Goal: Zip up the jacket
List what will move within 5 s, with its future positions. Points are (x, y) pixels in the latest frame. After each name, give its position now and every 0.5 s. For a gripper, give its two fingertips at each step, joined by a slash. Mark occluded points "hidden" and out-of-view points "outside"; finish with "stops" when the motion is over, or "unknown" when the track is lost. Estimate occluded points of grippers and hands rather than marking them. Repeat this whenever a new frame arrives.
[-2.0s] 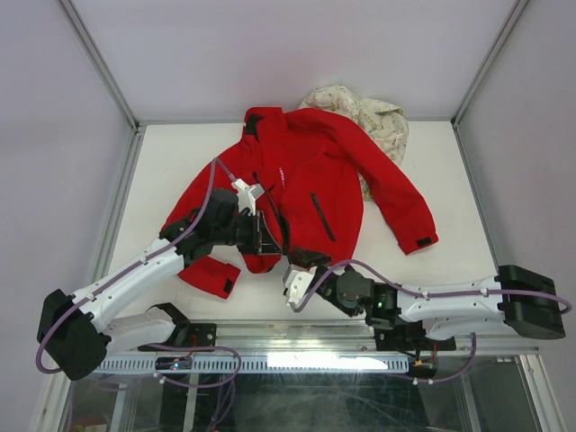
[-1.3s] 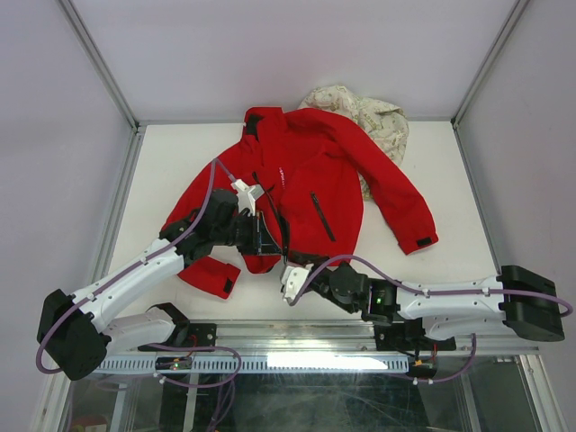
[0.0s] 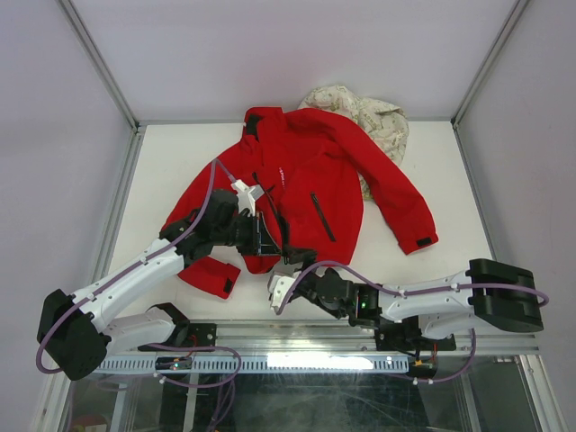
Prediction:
robot's left gripper: (280, 251)/(281, 251) (280, 251)/(281, 251) (281, 250)/(281, 250) (280, 252)/(281, 252) (280, 252)/(281, 252) (280, 252)/(281, 252) (280, 253)/(281, 253) (280, 253)/(281, 253) (280, 253)/(281, 253) (286, 242)/(287, 242) (283, 222)/(284, 222)
robot's right gripper: (275, 271)/(284, 247) (283, 261)/(286, 255) (285, 260)/(287, 256) (286, 258)/(288, 254) (289, 260)/(290, 256) (294, 261)/(295, 258) (281, 280)/(289, 250) (282, 267)/(290, 244) (284, 265)/(293, 243) (292, 251)/(301, 229) (290, 220)/(296, 211)

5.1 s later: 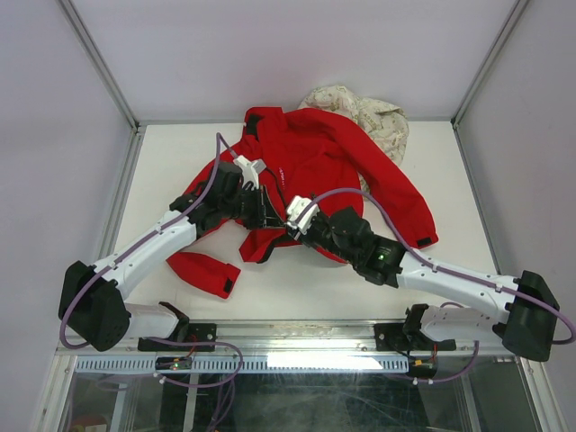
robot's left gripper: (283, 224)/(284, 224) (284, 225)/(285, 225) (284, 226)/(285, 225) (284, 225)/(285, 225) (284, 226)/(285, 226) (284, 226)/(284, 226) (284, 226)/(284, 226) (282, 230)/(282, 229) (272, 243)/(273, 243) stops
robot's right gripper: (288, 223)/(294, 214) (290, 236)/(297, 221) (291, 237)/(298, 225) (291, 234)/(295, 227) (291, 230)/(293, 227) (288, 231)/(293, 224) (289, 231)/(294, 224) (292, 231)/(292, 231) (293, 212)/(293, 212) (286, 245)/(289, 238) (279, 247)/(282, 241)

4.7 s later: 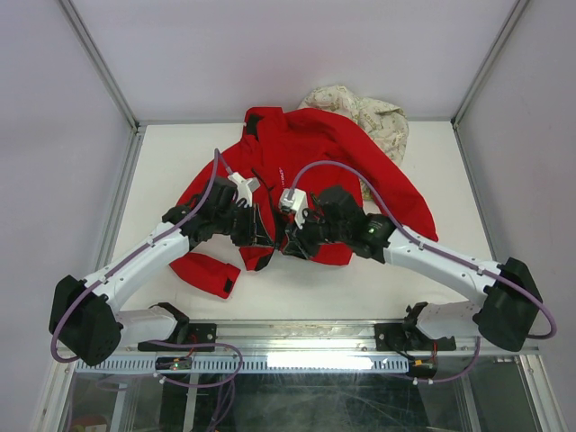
robot's left gripper: (272, 244)/(272, 243) (272, 244)/(272, 243) (272, 244)/(273, 244) (271, 245)/(272, 245) (271, 245)/(272, 245) (271, 245)/(272, 245) (271, 245)/(272, 245) (272, 245)/(272, 245) (270, 248)/(270, 248) (264, 260)/(264, 260) (245, 267)/(258, 264)
robot's right gripper: (282, 251)/(285, 245) (279, 248)/(282, 243) (279, 250)/(280, 248) (282, 244)/(282, 244) (281, 258)/(285, 250) (275, 253)/(282, 243) (281, 248)/(283, 245) (282, 246)/(282, 246) (282, 236)/(282, 236) (288, 207)/(288, 207) (281, 201)/(281, 201)

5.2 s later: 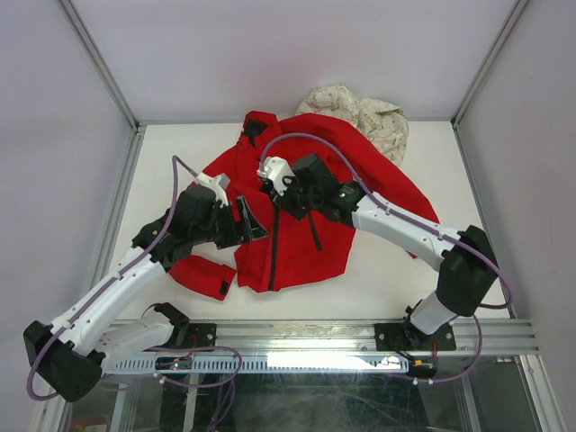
red jacket: (298, 202) (298, 206) (296, 206) (295, 206) (294, 207) (294, 207) (294, 207) (294, 208) (298, 211) (303, 215) (292, 223)
robot's left gripper: (247, 238)/(266, 232) (274, 225)/(276, 224) (265, 245)/(275, 241) (268, 240)/(283, 233) (276, 236)/(276, 236) (277, 236)/(277, 236) (277, 237)/(277, 237) (276, 239)/(277, 239) (270, 237)/(271, 237) (247, 219)/(248, 219) (199, 206)/(200, 206)
robot's right gripper: (281, 207)/(281, 207) (279, 208)/(279, 208) (280, 203)/(283, 199) (289, 213)/(296, 203) (284, 221)/(287, 210) (277, 218)/(278, 208) (274, 222)/(275, 216) (272, 223)/(272, 223) (284, 157)/(284, 157) (352, 105)/(352, 105) (352, 111)/(352, 111)

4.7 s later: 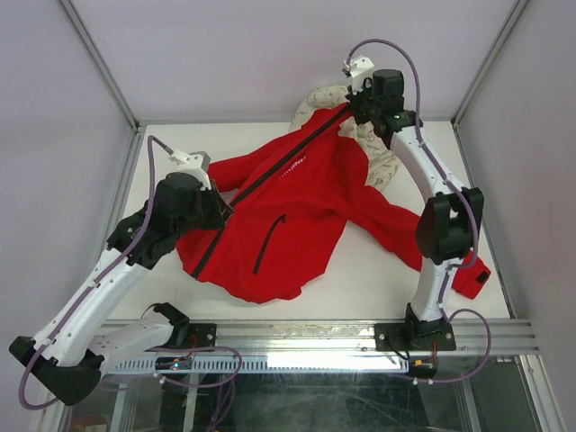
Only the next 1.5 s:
red jacket: (303, 216) (283, 229) (262, 241) (262, 241)
robot's left gripper: (229, 209)/(230, 209) (175, 204)/(184, 202) (121, 215)/(154, 202) (126, 225)/(155, 212)
robot's right gripper: (356, 105)/(356, 105) (333, 125)/(350, 116) (398, 161)/(437, 159) (409, 191)/(445, 195)

